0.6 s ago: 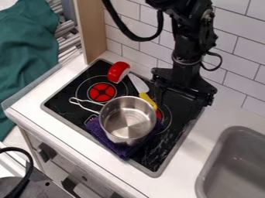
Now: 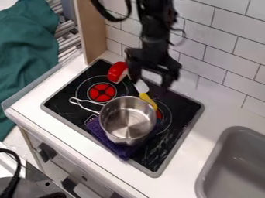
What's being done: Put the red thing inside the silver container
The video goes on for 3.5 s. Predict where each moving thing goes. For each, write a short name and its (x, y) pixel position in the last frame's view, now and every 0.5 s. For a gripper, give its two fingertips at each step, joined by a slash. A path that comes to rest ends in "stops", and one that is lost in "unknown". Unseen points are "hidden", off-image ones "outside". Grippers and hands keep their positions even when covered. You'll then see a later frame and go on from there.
red and white toy sushi: (118, 72) (118, 72) (118, 72) (117, 65) (116, 58) (120, 58) (127, 96) (130, 123)
black robot gripper: (134, 82)/(164, 92) (120, 75)/(148, 84) (107, 69)/(132, 75) (107, 64)/(130, 71) (106, 59)/(128, 66) (110, 60)/(131, 67) (117, 98)/(139, 106) (118, 118)/(145, 128)

